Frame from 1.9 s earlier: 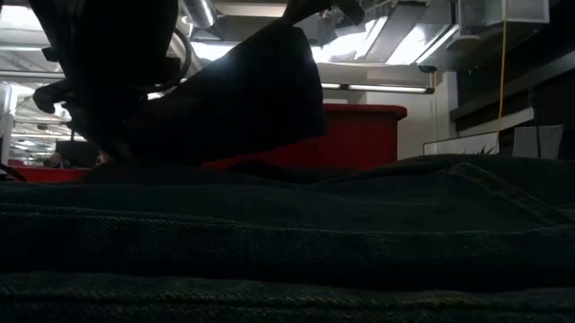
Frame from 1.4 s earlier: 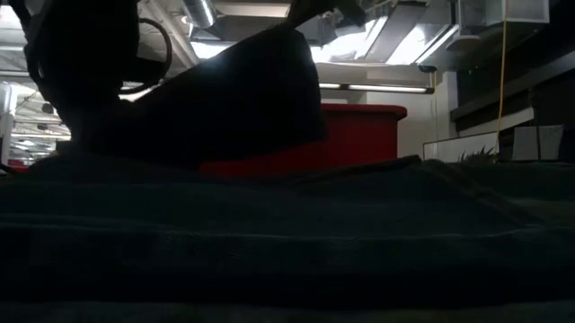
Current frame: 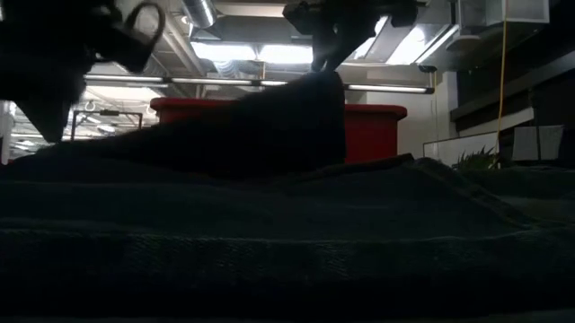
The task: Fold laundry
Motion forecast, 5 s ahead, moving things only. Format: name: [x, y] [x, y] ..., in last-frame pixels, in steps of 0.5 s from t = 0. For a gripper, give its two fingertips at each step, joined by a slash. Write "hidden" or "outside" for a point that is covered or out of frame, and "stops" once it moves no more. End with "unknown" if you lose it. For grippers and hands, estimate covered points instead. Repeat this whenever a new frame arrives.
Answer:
dark blue denim jeans: [284, 224] [287, 237] stops
left gripper: [52, 144]/[61, 141] [90, 118]/[103, 109] [155, 118]/[165, 110] [170, 114]/[178, 109] [160, 118]/[166, 114] [159, 119]/[164, 114] [161, 118]/[165, 114] [162, 118]/[167, 113] [169, 116]/[175, 112] [174, 126]/[177, 121] [171, 162]/[164, 154]
right gripper: [316, 72]/[326, 73] [334, 86]/[356, 82] [364, 121]/[385, 115] [370, 158]/[396, 156] [352, 168]/[383, 170] [344, 172]/[367, 175] [335, 151]/[343, 153] [315, 115]/[323, 117] [330, 127]/[340, 129] [326, 143]/[345, 146] [319, 163]/[342, 166]

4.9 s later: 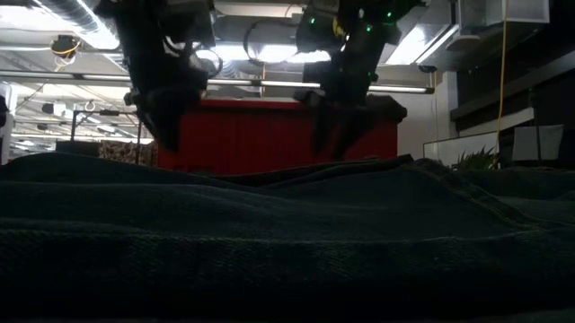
left gripper: [173, 153]/[166, 145] [164, 196]/[155, 188] [150, 184]/[144, 176] [137, 172]/[133, 164] [141, 185]/[136, 176] [131, 203]/[126, 193] [114, 194]/[109, 185] [121, 157]/[116, 150] [102, 127]/[111, 124] [91, 134]/[102, 134] [83, 161]/[93, 160]
right gripper: [315, 156]/[336, 160] [334, 191]/[366, 193] [344, 182]/[372, 183] [353, 173]/[379, 172] [331, 187]/[358, 188] [320, 200]/[346, 201] [330, 196]/[355, 196] [338, 164]/[358, 164] [368, 123]/[386, 123] [406, 120]/[426, 120] [409, 117]/[427, 118]

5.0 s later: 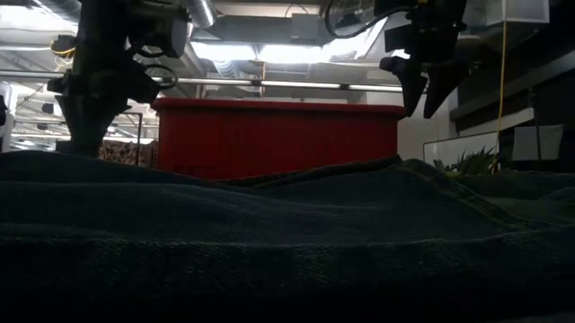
left gripper: [83, 161]/[93, 160] [95, 155]/[104, 153] [104, 151]/[114, 151] [79, 172]/[104, 173] [78, 193]/[99, 194] [85, 194]/[93, 194] [93, 165]/[100, 165] [152, 103]/[158, 99] [227, 71]/[232, 66] [303, 39]/[305, 33] [371, 56]/[375, 50]
right gripper: [409, 117]/[427, 118] [410, 117]/[428, 118] [410, 117]/[428, 118] [410, 112]/[429, 113] [411, 111]/[429, 112] [419, 116]/[438, 118] [448, 132]/[465, 135] [431, 122]/[445, 126] [425, 118]/[438, 122] [420, 114]/[431, 118] [417, 92]/[428, 94]

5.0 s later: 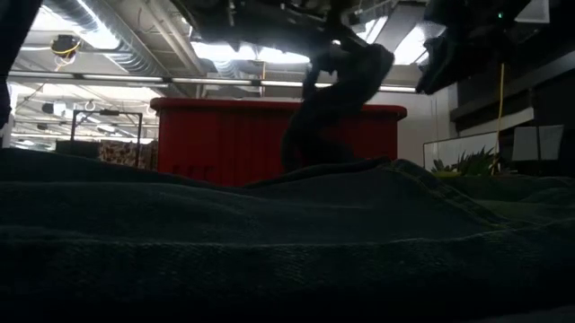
dark blue denim jeans: [290, 230] [295, 229] [297, 230] [300, 230] [305, 230] stops
left gripper: [371, 56]/[375, 50] [419, 68]/[422, 63] [462, 105]/[465, 100] [474, 120]/[477, 113] [459, 131]/[480, 108] [430, 118]/[447, 101] [400, 106]/[413, 94] [385, 100]/[397, 94] [376, 103]/[390, 98] [376, 104]/[390, 99] [377, 108]/[391, 103]
right gripper: [417, 92]/[428, 94] [428, 62]/[438, 65] [424, 57]/[435, 60] [441, 76]/[454, 80] [443, 79]/[458, 84] [452, 85]/[473, 90] [462, 90]/[488, 95] [495, 84]/[526, 90] [540, 116]/[564, 118] [544, 149]/[561, 151] [554, 143]/[566, 144]

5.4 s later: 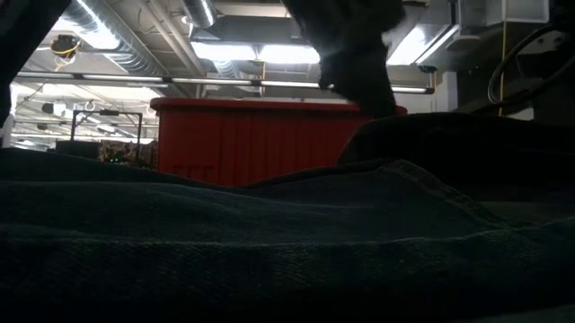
dark blue denim jeans: [307, 230] [295, 239] [295, 238] [295, 238] [295, 238] [293, 238] [291, 240] [291, 240] [289, 241] stops
left gripper: [381, 126]/[394, 119] [376, 198]/[390, 193] [369, 188]/[383, 182] [368, 173]/[379, 168] [366, 159]/[375, 153] [354, 172]/[362, 166] [340, 201]/[350, 195] [353, 176]/[363, 170] [351, 173]/[361, 168] [330, 204]/[342, 198] [335, 192]/[346, 187]
right gripper: [555, 146]/[568, 148] [555, 146]/[568, 148] [557, 147]/[570, 149] [543, 139]/[564, 141] [529, 131]/[558, 133] [522, 154]/[556, 156] [525, 189]/[558, 191] [513, 173]/[541, 174] [506, 176]/[532, 177] [521, 197]/[550, 199] [518, 182]/[544, 183]

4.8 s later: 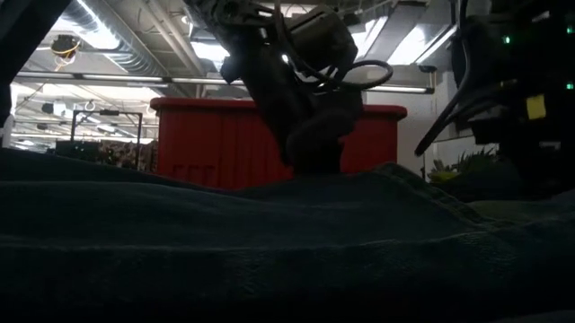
left gripper: [327, 205]/[340, 200] [348, 173]/[357, 168] [312, 149]/[320, 144] [211, 120]/[217, 116] outside outside outside outside outside outside outside
right gripper: [525, 197]/[553, 199] [508, 159]/[529, 160] [483, 150]/[504, 155] [452, 148]/[473, 153] [451, 136]/[479, 141] [448, 129]/[478, 134] stops

